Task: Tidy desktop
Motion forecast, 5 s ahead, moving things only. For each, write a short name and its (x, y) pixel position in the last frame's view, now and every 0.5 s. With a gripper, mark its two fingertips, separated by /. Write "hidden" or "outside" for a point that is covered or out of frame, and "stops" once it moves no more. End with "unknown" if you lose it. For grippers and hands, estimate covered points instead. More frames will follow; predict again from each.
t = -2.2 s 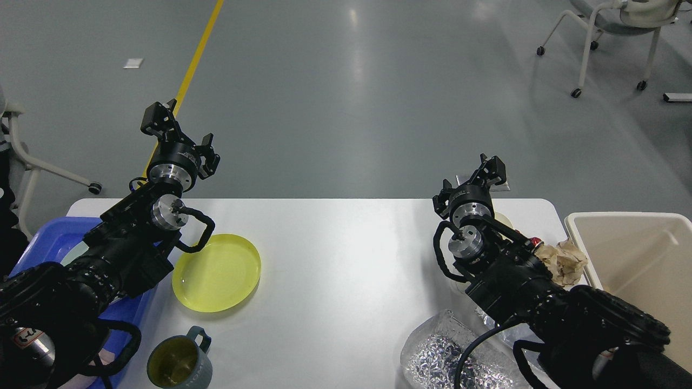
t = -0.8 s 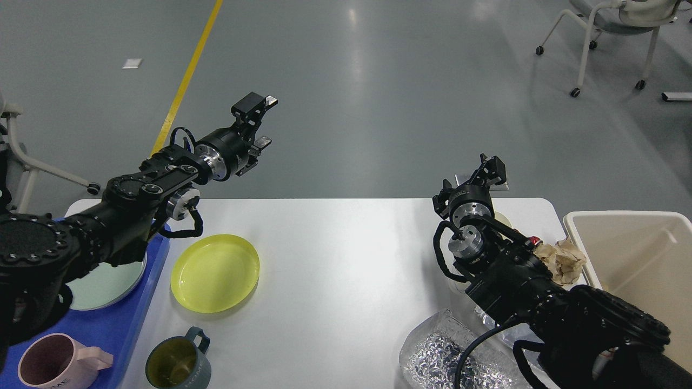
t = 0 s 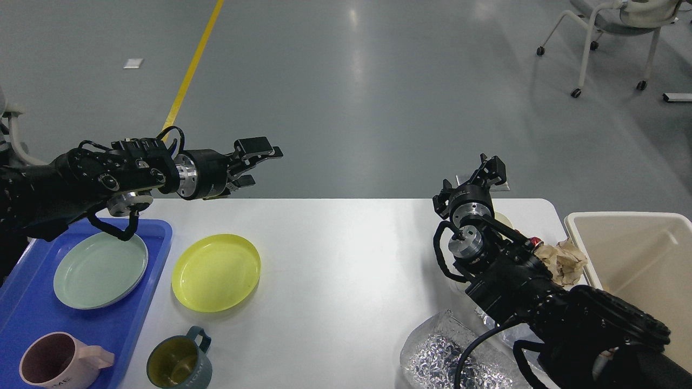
teal HOME mug: (180, 362) (180, 362) (180, 362) (180, 362) (180, 362) (180, 362) (179, 362) (177, 365) (174, 318) (103, 241) (32, 174)
robot's left gripper: (277, 152)/(251, 178) (275, 170)/(233, 187) (221, 240)/(165, 241) (167, 290)/(110, 288) (159, 340)/(111, 331) (167, 360)/(127, 348) (174, 365)/(158, 359) (161, 362)/(161, 362) (156, 314)/(156, 314) (80, 242)/(80, 242) outside

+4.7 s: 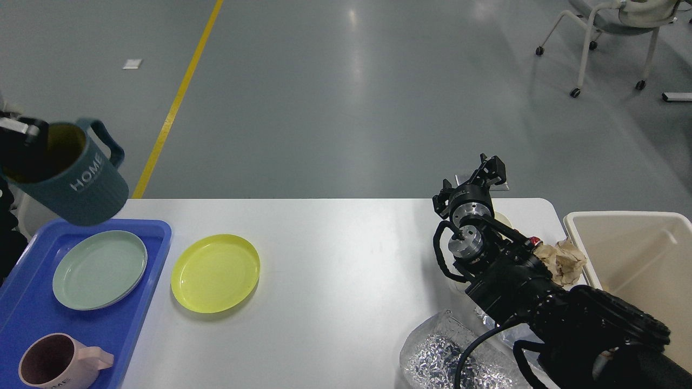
teal HOME mug: (68, 173) (15, 174) hidden hidden (26, 349) (7, 348) (2, 349) (1, 355) stops
robot's left gripper: (43, 172)/(43, 172) outside outside outside (7, 355)/(0, 356) outside outside outside (1, 285)/outside (101, 214)/(57, 232) (174, 150)/(117, 162)

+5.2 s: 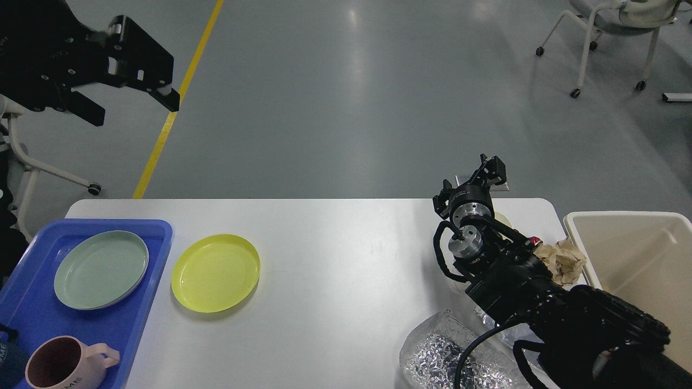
yellow plate: (216, 273) (216, 273) (216, 273) (216, 273) (216, 273) (216, 273) (217, 273) (218, 271) (222, 271) (227, 263) (198, 216)
robot's left gripper: (176, 109)/(109, 121) (178, 107)/(110, 118) (194, 263)/(143, 274) (202, 269)/(167, 295) (202, 292)/(170, 322) (190, 285)/(171, 303) (193, 289)/(180, 302) (189, 299)/(181, 307) (188, 299)/(188, 299) (190, 300)/(190, 300) (167, 245)/(167, 245)

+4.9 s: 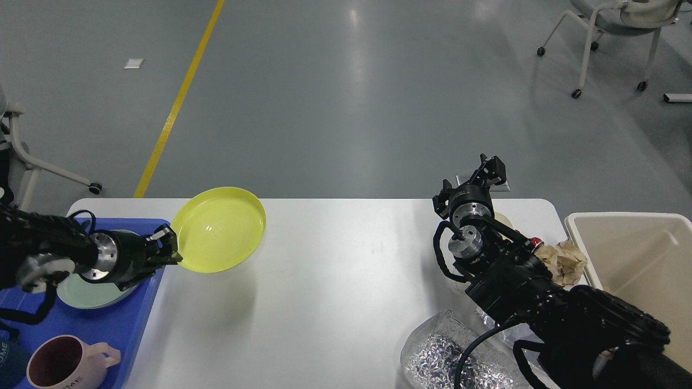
yellow plate: (218, 229) (115, 161) (32, 101) (57, 194) (55, 240) (78, 257) (97, 266) stops
robot's left gripper: (175, 261)/(175, 261) (95, 201)/(95, 201) outside outside (1, 269)/(1, 269) (45, 280)/(44, 281) (58, 279)/(38, 295) (26, 225)/outside (45, 93)/(21, 135) outside outside

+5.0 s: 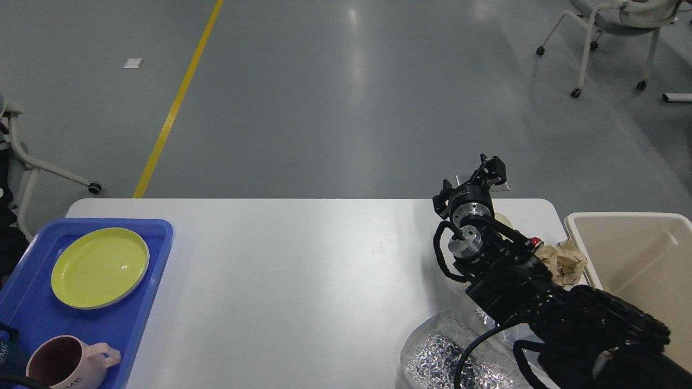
robot's left gripper: outside (26, 0)/(68, 49) (115, 25)/(150, 66) (149, 47)/(179, 88) (159, 85)/(200, 111) (172, 117)/(211, 142) (169, 121)/(206, 146) (164, 115)/(202, 139) stops

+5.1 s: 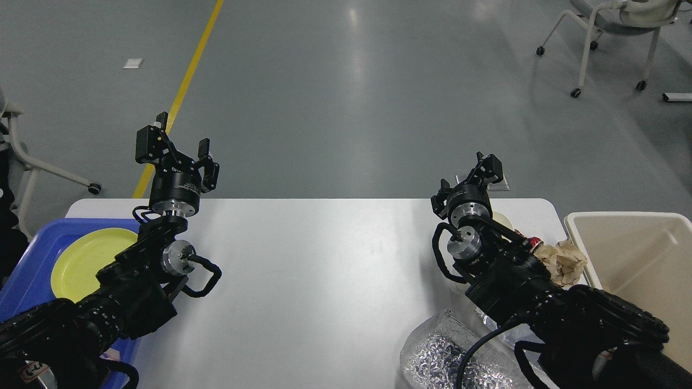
robot's right gripper: (480, 154)/(447, 178) (480, 148)/(447, 173) (480, 135)/(447, 160) (482, 135)/(449, 162) (474, 116)/(446, 148) (518, 21)/(484, 62) (457, 15)/(475, 57) (441, 11)/(487, 27) (399, 135)/(451, 146) (401, 210)/(455, 217) (469, 287)/(514, 285)

